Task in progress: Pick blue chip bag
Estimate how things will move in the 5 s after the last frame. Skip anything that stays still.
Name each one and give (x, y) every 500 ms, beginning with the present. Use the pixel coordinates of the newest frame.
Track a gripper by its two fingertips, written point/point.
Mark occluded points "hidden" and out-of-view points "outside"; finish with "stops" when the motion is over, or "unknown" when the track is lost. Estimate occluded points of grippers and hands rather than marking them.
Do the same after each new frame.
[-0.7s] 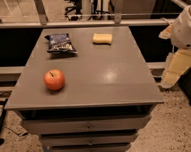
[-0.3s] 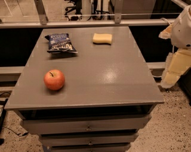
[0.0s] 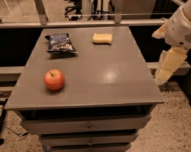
blue chip bag: (61, 43) (61, 43) (61, 43) (61, 43) (61, 43) (61, 43) (61, 43) (60, 43) (60, 43) (60, 39) (57, 32)
robot gripper: (158, 83)/(153, 36) (132, 74)/(130, 32) (114, 68)/(115, 30) (101, 65)/(105, 28) (88, 63)/(95, 28) (77, 61)/(85, 30) (65, 59)/(75, 31) (61, 54)/(67, 37) (60, 50)/(64, 41) (60, 45)/(62, 39) (58, 35)/(61, 29)

